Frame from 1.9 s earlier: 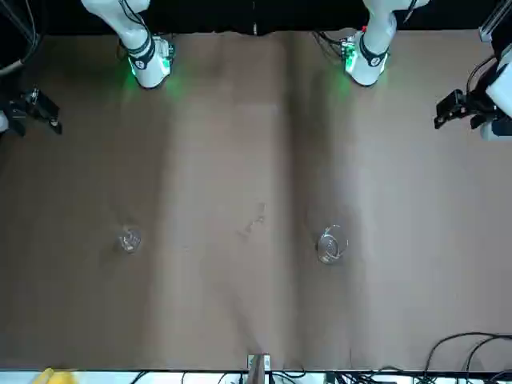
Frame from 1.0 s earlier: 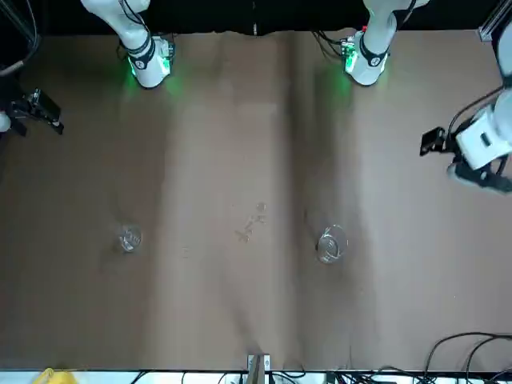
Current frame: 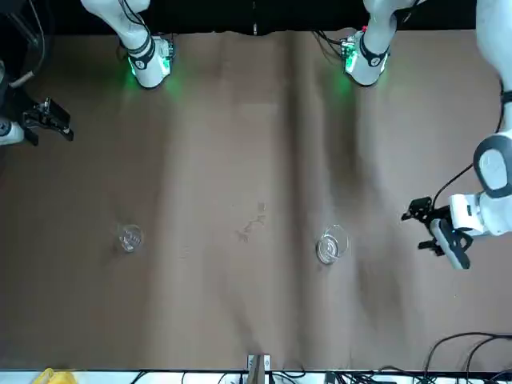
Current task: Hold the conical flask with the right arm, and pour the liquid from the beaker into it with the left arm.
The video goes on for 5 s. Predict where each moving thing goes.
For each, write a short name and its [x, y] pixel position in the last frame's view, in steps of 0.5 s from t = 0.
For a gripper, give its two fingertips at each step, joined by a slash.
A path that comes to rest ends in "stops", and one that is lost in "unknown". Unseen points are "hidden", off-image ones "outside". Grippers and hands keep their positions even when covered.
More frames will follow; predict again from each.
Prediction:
left gripper: [72, 140]/[37, 145] [77, 153]/[47, 165] [82, 166]/[56, 186] [84, 180]/[67, 207] [91, 190]/[81, 225] [96, 198]/[89, 235] [101, 205]/[95, 241] [109, 210]/[102, 242] [117, 209]/[112, 239] [121, 212]/[117, 237] [124, 214]/[120, 235]
right gripper: [402, 218]/[418, 247] [383, 229]/[395, 259] [364, 239]/[372, 271] [354, 229]/[359, 261] [345, 227]/[349, 258] [336, 228]/[340, 259] [331, 232]/[336, 263] [331, 230]/[334, 263] [328, 229]/[330, 262] stops

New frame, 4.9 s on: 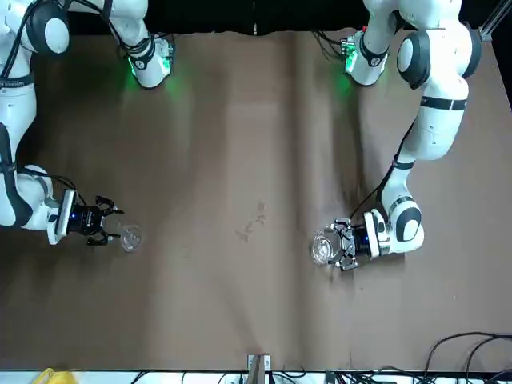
clear glass conical flask: [130, 238] [132, 232] [135, 236] [150, 243] [186, 245] [224, 238] [247, 231] [251, 232] [253, 232] [256, 231] [258, 229]
clear glass beaker: [326, 246] [325, 246] [325, 248] [328, 253] [323, 257] [307, 254] [301, 250] [300, 247] [297, 238] [290, 229] [285, 224]
left gripper: [124, 213]/[120, 236] [125, 219]/[123, 232] [129, 222]/[126, 235] [147, 226]/[145, 241] [185, 228]/[184, 244] [226, 223]/[226, 239] [252, 217]/[251, 234] [256, 218]/[254, 234] [258, 219]/[256, 235] [260, 216]/[259, 232] [263, 213]/[262, 230]
right gripper: [326, 229]/[328, 262] [325, 229]/[327, 262] [324, 231]/[327, 264] [326, 236]/[329, 270] [322, 240]/[323, 277] [308, 236]/[309, 273] [302, 233]/[303, 270] [302, 230]/[302, 267] [298, 222]/[298, 258] [290, 214]/[290, 250] [287, 209]/[285, 245]

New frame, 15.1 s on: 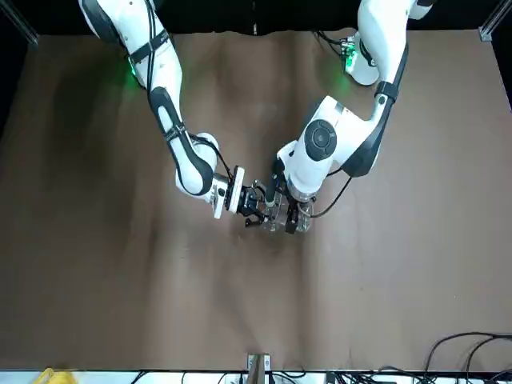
clear glass conical flask: [271, 218] [271, 218] [271, 218] [271, 218] [271, 218] [254, 237] [220, 255] [182, 250] [144, 244] [119, 233] [117, 228]
clear glass beaker: [289, 214] [287, 214] [287, 214] [289, 214] [283, 207] [288, 206] [307, 214] [317, 227] [328, 240] [332, 250] [331, 253]
left gripper: [274, 204]/[274, 219] [274, 204]/[274, 219] [274, 204]/[274, 219] [274, 204]/[274, 219] [274, 204]/[274, 219] [259, 224]/[255, 238] [226, 243]/[219, 257] [183, 237]/[178, 252] [140, 231]/[136, 246] [112, 221]/[109, 235] [109, 215]/[106, 231]
right gripper: [289, 199]/[289, 231] [287, 198]/[287, 230] [287, 198]/[287, 230] [290, 198]/[290, 231] [286, 192]/[286, 226] [292, 190]/[290, 227] [309, 197]/[306, 236] [319, 209]/[318, 246] [329, 221]/[330, 256] [331, 232]/[334, 264] [333, 237]/[336, 270]

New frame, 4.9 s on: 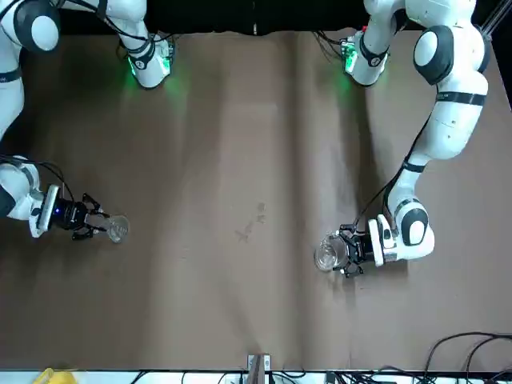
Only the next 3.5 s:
left gripper: [109, 216]/[106, 230] [109, 213]/[106, 231] [103, 209]/[97, 235] [80, 209]/[74, 237] [72, 204]/[64, 233] [86, 193]/[74, 219] [101, 181]/[83, 205] [103, 180]/[78, 197]
right gripper: [330, 236]/[333, 269] [341, 240]/[344, 274] [361, 244]/[366, 277] [389, 234]/[400, 270] [406, 217]/[421, 251] [404, 189]/[424, 213] [402, 161]/[428, 176] [405, 148]/[434, 159]

